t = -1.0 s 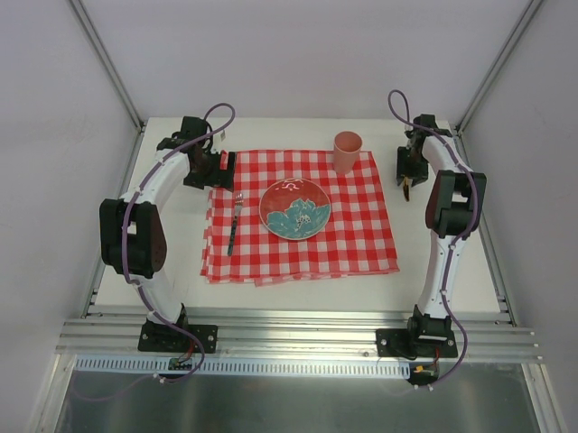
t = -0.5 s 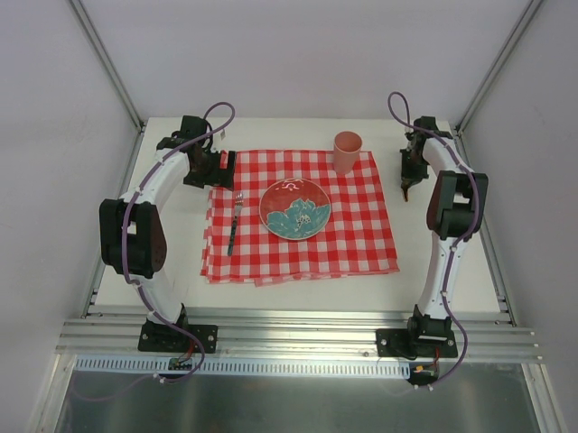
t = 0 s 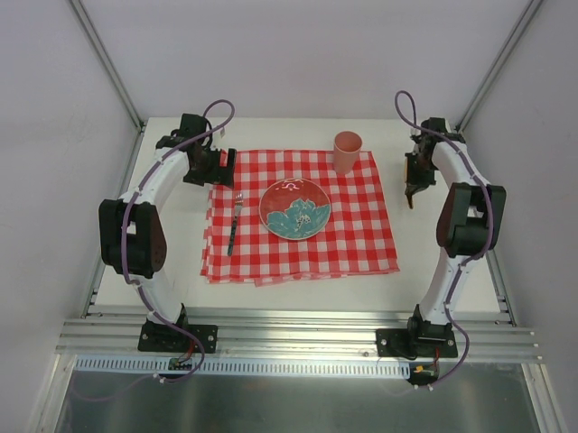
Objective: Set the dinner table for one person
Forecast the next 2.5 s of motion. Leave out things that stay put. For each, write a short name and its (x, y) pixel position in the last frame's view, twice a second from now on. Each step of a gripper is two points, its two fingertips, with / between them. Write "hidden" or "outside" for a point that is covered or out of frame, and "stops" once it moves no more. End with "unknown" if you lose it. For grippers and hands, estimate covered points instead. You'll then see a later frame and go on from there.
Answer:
gold knife: (408, 181) (390, 204) (369, 211) (365, 217) stops
robot's left gripper: (204, 184)/(233, 186) (205, 183)/(233, 185) (197, 190)/(226, 192) (193, 191)/(222, 192) (166, 122)/(200, 128) (138, 122)/(179, 126)
robot's right gripper: (409, 192)/(410, 193) (391, 215)/(392, 215) (370, 221)/(371, 221) (355, 215)/(376, 216) (391, 151)/(425, 149) (410, 153)/(447, 153)

